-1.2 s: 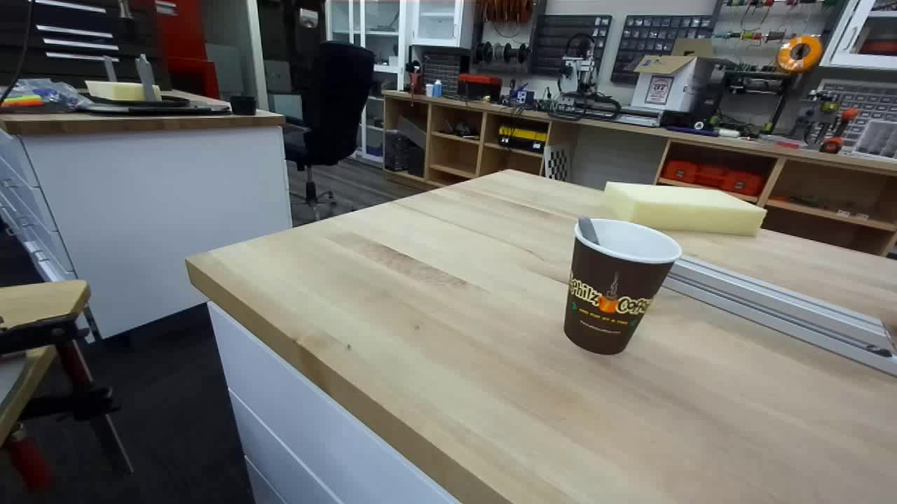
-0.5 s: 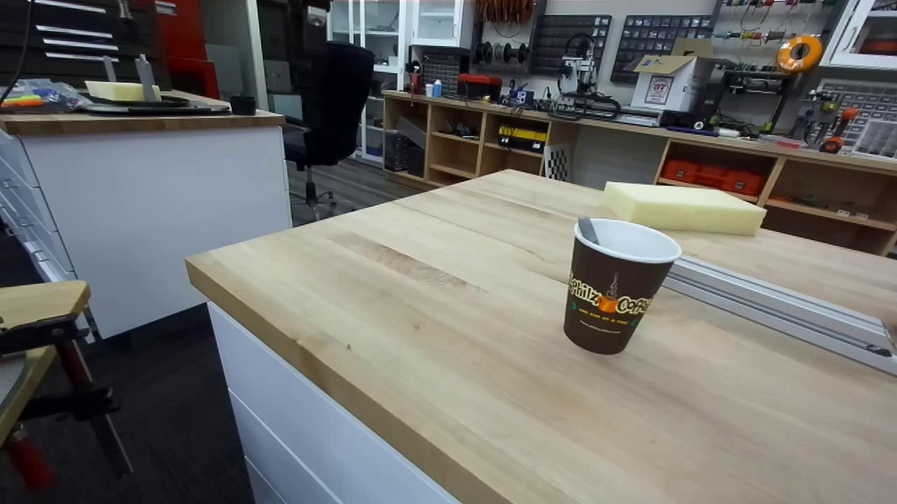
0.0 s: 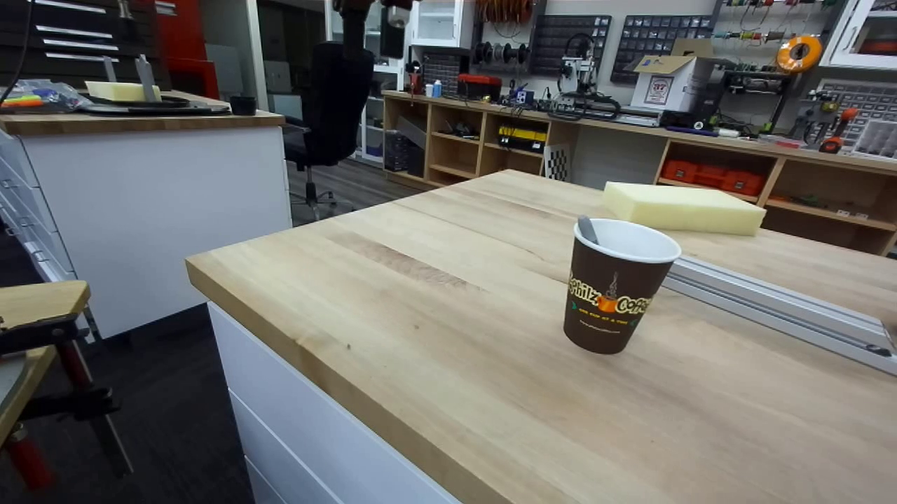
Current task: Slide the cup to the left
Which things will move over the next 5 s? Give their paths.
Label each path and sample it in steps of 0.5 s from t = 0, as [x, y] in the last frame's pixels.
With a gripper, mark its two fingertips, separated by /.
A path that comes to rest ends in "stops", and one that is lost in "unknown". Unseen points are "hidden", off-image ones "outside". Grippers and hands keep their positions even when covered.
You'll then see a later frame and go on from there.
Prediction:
brown paper coffee cup: [617, 284] [617, 284] [617, 284] [617, 284] [616, 283] [613, 280] [608, 270] [593, 259] [544, 237] [490, 219] [444, 205]
black robot gripper: [352, 55]/[390, 57] [432, 94]/[486, 101] [515, 133]/[579, 148] [553, 173]/[618, 194] [559, 207]/[610, 221] [570, 236]/[599, 244] [582, 228]/[592, 232] [572, 215]/[582, 218] [526, 197]/[535, 200] [473, 182]/[482, 185] [425, 171]/[434, 174]

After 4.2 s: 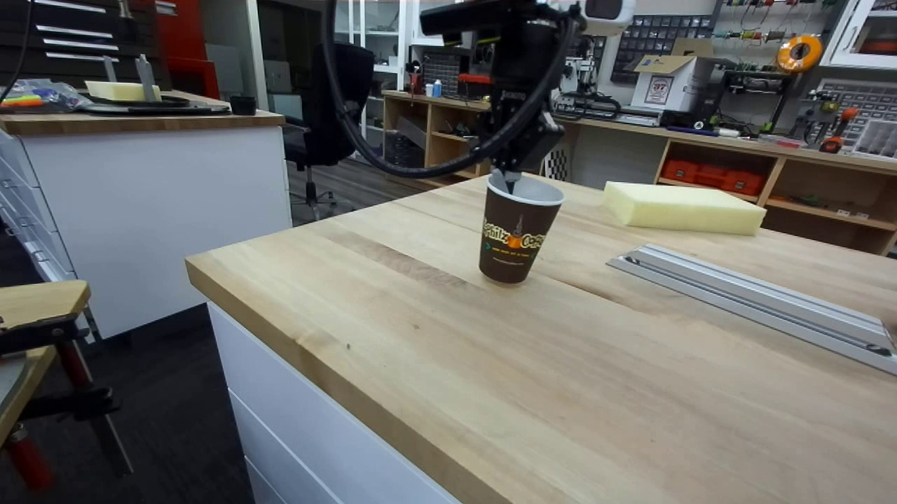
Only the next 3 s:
brown paper coffee cup: [517, 227] [471, 213] [426, 200] [394, 190] stops
black robot gripper: [502, 189]/[510, 192] [454, 177]/[463, 181] [406, 166]/[416, 170] [368, 157]/[384, 162] [353, 151]/[386, 157] [362, 117]/[404, 120] [369, 92]/[416, 92]

